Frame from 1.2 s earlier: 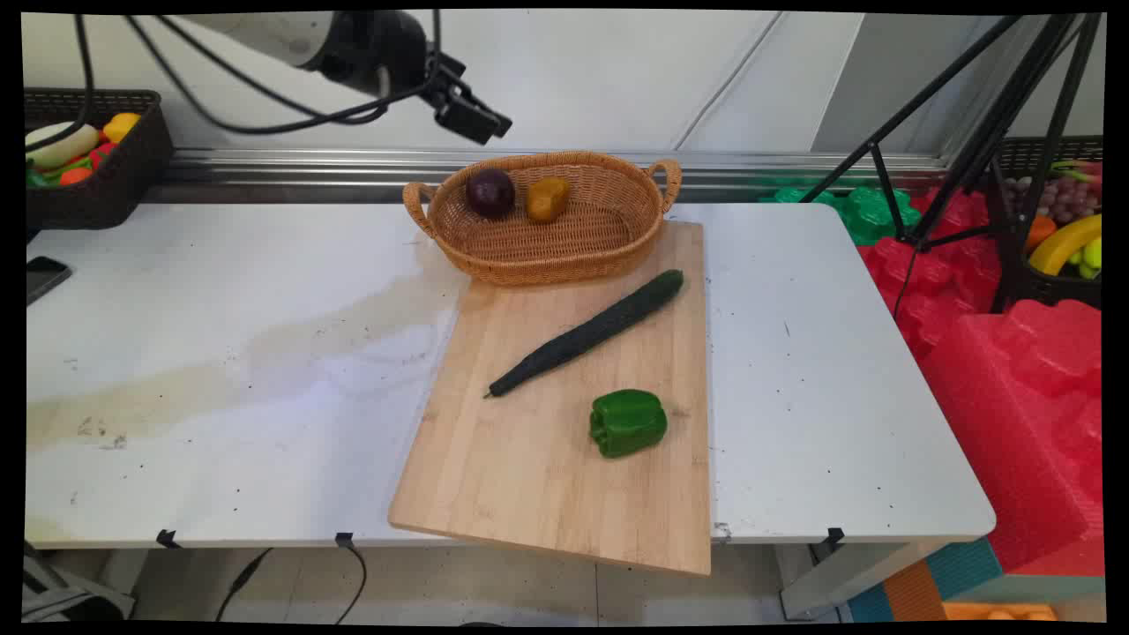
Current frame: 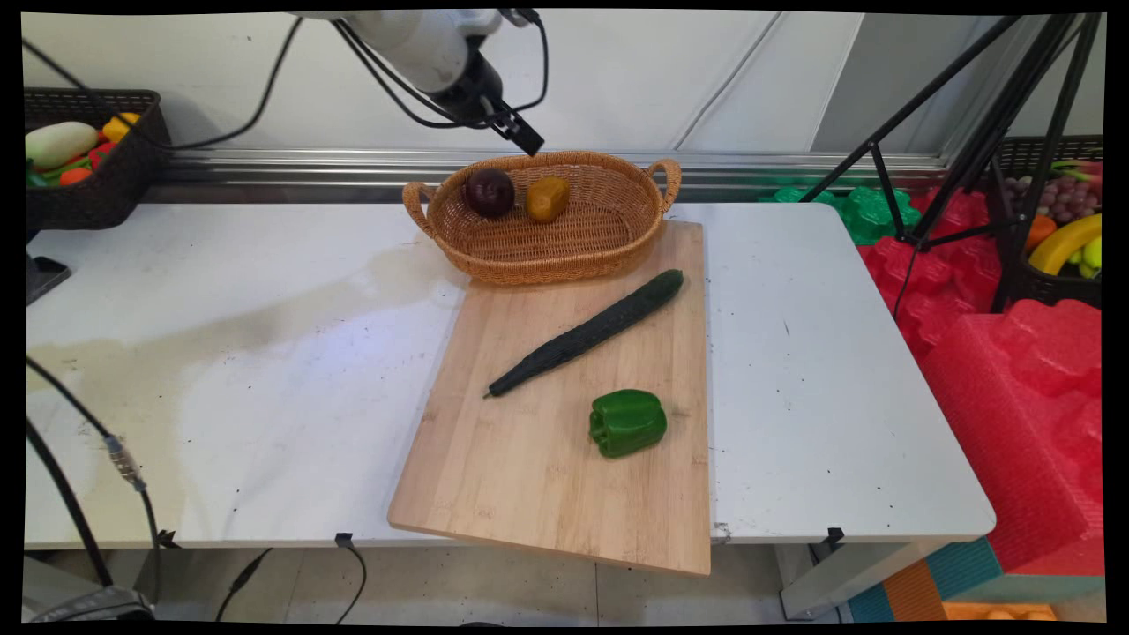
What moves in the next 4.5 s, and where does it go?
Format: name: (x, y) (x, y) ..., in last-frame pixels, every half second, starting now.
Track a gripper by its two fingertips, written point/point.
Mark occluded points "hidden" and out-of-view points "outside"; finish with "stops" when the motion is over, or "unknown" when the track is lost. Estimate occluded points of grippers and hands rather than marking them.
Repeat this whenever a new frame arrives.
yellow-brown potato: (547, 199) (547, 199) (547, 199) (547, 199) (544, 186) (536, 172) (515, 220) (491, 283) (467, 346) (477, 408)
robot gripper: (534, 152)/(522, 138) (544, 170)/(528, 156) (554, 189)/(533, 174) (563, 206)/(538, 190) (564, 191)/(537, 177) (553, 180)/(529, 162) (524, 233)/(509, 207) (491, 303)/(485, 268) (458, 372)/(462, 329) (465, 434)/(470, 387)

